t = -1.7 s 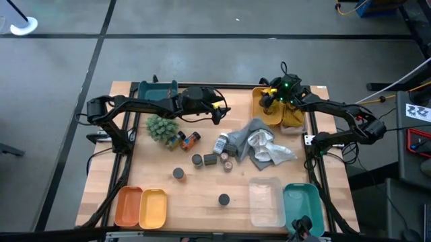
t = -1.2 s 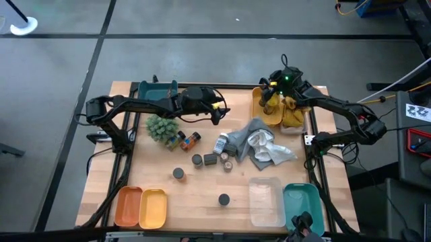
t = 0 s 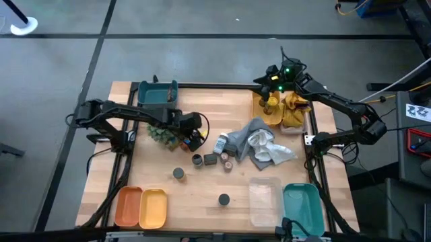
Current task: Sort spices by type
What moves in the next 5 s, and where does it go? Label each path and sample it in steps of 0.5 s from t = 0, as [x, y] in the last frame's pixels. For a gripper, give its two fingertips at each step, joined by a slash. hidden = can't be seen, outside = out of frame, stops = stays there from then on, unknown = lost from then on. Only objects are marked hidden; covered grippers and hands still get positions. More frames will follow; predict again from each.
orange spice bottle with black cap: [191, 141] [191, 141] [191, 140] [200, 137] [221, 129] [230, 126] [232, 126] [233, 126] [233, 126] [239, 133] [252, 155]
robot's left gripper: [193, 133]/[199, 142] [191, 136]/[198, 145] [192, 139]/[195, 143] [206, 128]/[209, 133] [223, 126]/[225, 131] [230, 124]/[231, 129] [234, 124]/[234, 129] [234, 124]/[234, 129] [232, 122]/[234, 133] [223, 120]/[225, 131] [224, 121]/[225, 132]
robot's right gripper: [249, 88]/[253, 82] [241, 103]/[242, 94] [236, 117]/[236, 106] [234, 127]/[233, 114] [234, 127]/[232, 114] [235, 131]/[232, 118] [235, 131]/[232, 117] [235, 129]/[233, 120] [236, 130]/[233, 121] [244, 131]/[242, 122] [256, 155]/[252, 146]

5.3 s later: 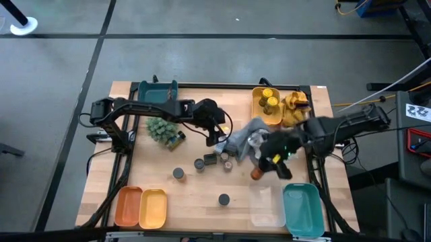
robot's left gripper: [225, 124]/[226, 135] [229, 129]/[229, 141] [228, 129]/[229, 141] [228, 129]/[229, 141] [228, 127]/[228, 139] [222, 124]/[222, 136] [205, 129]/[204, 141] [201, 138]/[200, 150] stops
robot's right gripper: [263, 173]/[260, 164] [266, 191]/[263, 180] [263, 192]/[261, 182] [265, 195]/[262, 180] [266, 193]/[261, 180] [251, 195]/[246, 180] [224, 205]/[221, 189] [223, 208]/[219, 193] [223, 208]/[219, 193] [223, 207]/[220, 195] [228, 207]/[225, 197]

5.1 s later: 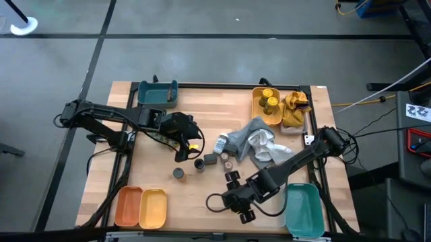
orange spice bottle with black cap: hidden hidden hidden [267, 184] hidden hidden [258, 179] [258, 179] [258, 179] [258, 179] hidden
clear plastic tray: [267, 203] [267, 203] [267, 203] [267, 202] [267, 200] [266, 197] stops
robot's right gripper: [230, 207]/[227, 196] [243, 200]/[240, 189] [253, 193]/[251, 182] [250, 192]/[250, 182] [250, 190]/[250, 179] [255, 184]/[256, 173] [255, 187]/[258, 176] [254, 186]/[257, 176] [255, 186]/[259, 175] stops

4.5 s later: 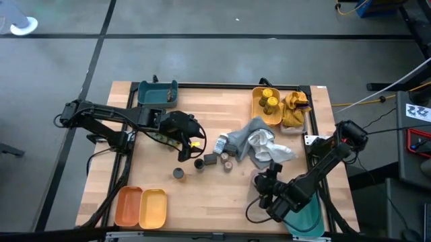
robot's left gripper: [204, 138]/[204, 150] [204, 138]/[204, 150] [204, 138]/[204, 150] [204, 138]/[203, 150] [203, 136]/[201, 149] [201, 135]/[200, 147] [201, 135]/[200, 147] [201, 135]/[200, 147] [201, 135]/[200, 147] [212, 135]/[211, 148] [228, 143]/[226, 157]
robot's right gripper: [255, 186]/[258, 174] [254, 183]/[258, 172] [255, 183]/[258, 172] [256, 184]/[259, 173] [255, 183]/[259, 172] [254, 182]/[257, 170] [257, 180]/[259, 168] [260, 181]/[262, 169] [264, 178]/[266, 166] [264, 169]/[266, 157] [264, 154]/[267, 142]

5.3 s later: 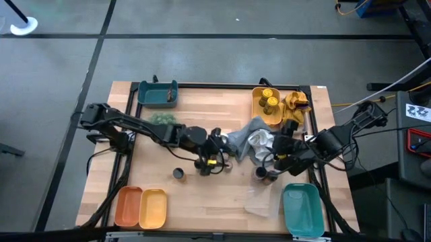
robot's left gripper: [232, 153]/[229, 166] [238, 164]/[234, 177] [236, 164]/[231, 175] [233, 161]/[229, 172] [232, 160]/[227, 171] [231, 162]/[228, 168] [232, 162]/[229, 168] [231, 158]/[229, 165] [208, 156]/[207, 163] [172, 166]/[173, 174] [159, 183]/[161, 190]

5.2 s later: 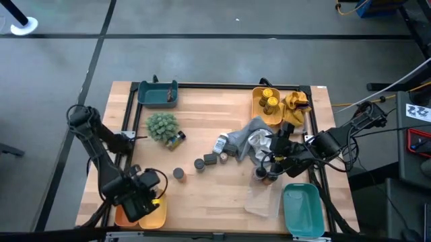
robot's left gripper: [153, 185]/[157, 191] [157, 189]/[161, 196] [158, 188]/[162, 197] [155, 190]/[160, 200] [156, 193]/[159, 204] [169, 190]/[171, 203] [207, 182]/[206, 195] [233, 157]/[235, 168] [226, 148]/[229, 158] [225, 151]/[227, 160] [224, 152]/[226, 160]
robot's right gripper: [261, 151]/[265, 138] [256, 156]/[260, 143] stops

